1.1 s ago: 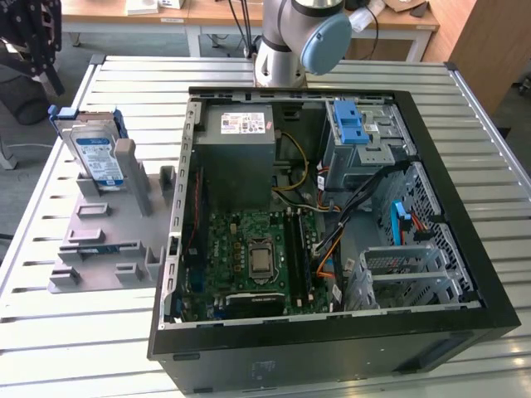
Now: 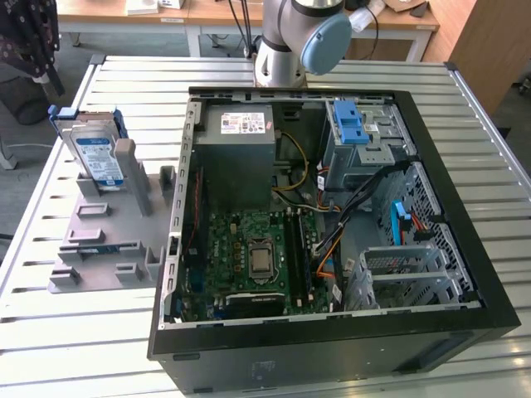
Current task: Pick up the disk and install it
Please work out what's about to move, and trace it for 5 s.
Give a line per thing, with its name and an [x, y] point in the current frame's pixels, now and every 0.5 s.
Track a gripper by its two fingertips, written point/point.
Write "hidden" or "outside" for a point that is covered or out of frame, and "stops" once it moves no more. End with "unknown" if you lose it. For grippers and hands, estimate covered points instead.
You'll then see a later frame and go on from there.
black two-finger gripper: [38, 79]/[61, 93] [42, 87]/[64, 94] [46, 96]/[66, 96] [50, 105]/[69, 98] [54, 114]/[71, 99] [56, 119]/[73, 102] [58, 123]/[74, 106] [60, 127]/[76, 109] [62, 132]/[77, 112] [64, 136]/[79, 116] [66, 139]/[81, 120]

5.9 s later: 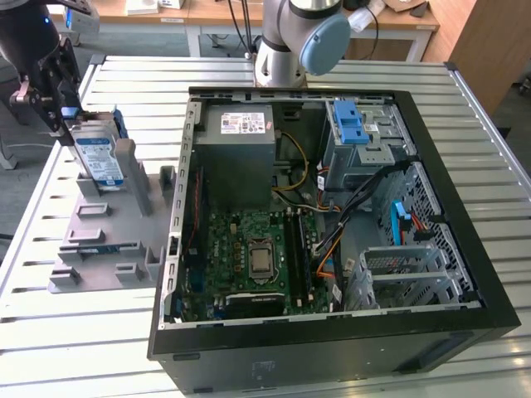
black two-finger gripper: [68, 145]/[83, 125] [70, 147]/[84, 127] [71, 149]/[85, 130] [73, 149]/[84, 133] [74, 148]/[81, 136] stops

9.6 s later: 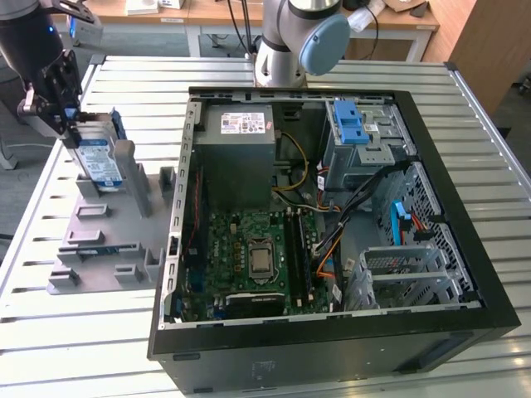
hard disk in blue caddy: [96, 151] [96, 151] [96, 151] [96, 151] [96, 150] [95, 148] [94, 146] [93, 144] [92, 141] [90, 138] [89, 134]
black two-finger gripper: [74, 148]/[80, 137] [74, 147]/[80, 137] [74, 147]/[80, 136] [74, 147]/[80, 136] [73, 146]/[80, 135] [72, 144]/[79, 133] [71, 142]/[77, 131] [69, 139]/[76, 129] [68, 136]/[75, 125] [66, 132]/[72, 121] [63, 127]/[70, 116]

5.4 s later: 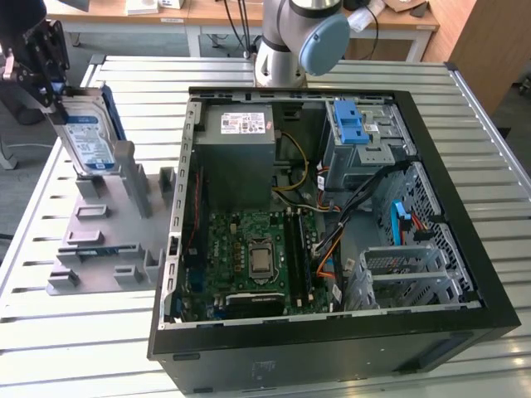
hard disk in blue caddy: [87, 130] [86, 126] [84, 123] [83, 120] [82, 118] [81, 116] [81, 115] [80, 114] [80, 113] stops
black two-finger gripper: [61, 124]/[68, 113] [59, 119]/[65, 108] [57, 115]/[63, 104] [55, 112]/[62, 101] [53, 109]/[60, 98] [52, 107]/[59, 96] [52, 106]/[59, 95] [51, 104]/[59, 93] [51, 103]/[58, 92] [50, 101]/[57, 90] [49, 99]/[56, 88]

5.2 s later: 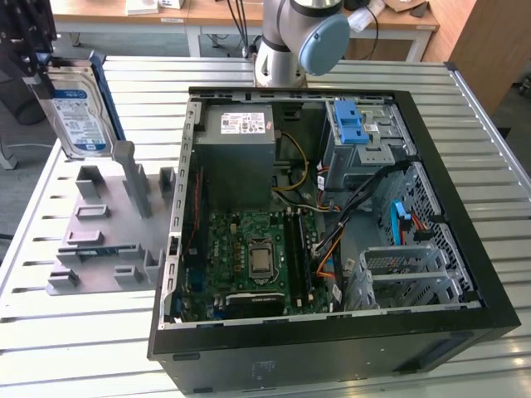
hard disk in blue caddy: [78, 108] [77, 105] [76, 103] [75, 100] [74, 98] [73, 95] [72, 92] [71, 90] [69, 84] [67, 79] [66, 75]
black two-finger gripper: [48, 98]/[56, 87] [46, 95]/[54, 85] [45, 92]/[52, 82] [43, 89]/[51, 79] [42, 86]/[50, 75] [41, 83]/[48, 72] [39, 80]/[46, 69] [37, 77]/[45, 66] [34, 71]/[42, 60] [32, 65]/[39, 54] [30, 61]/[37, 51]

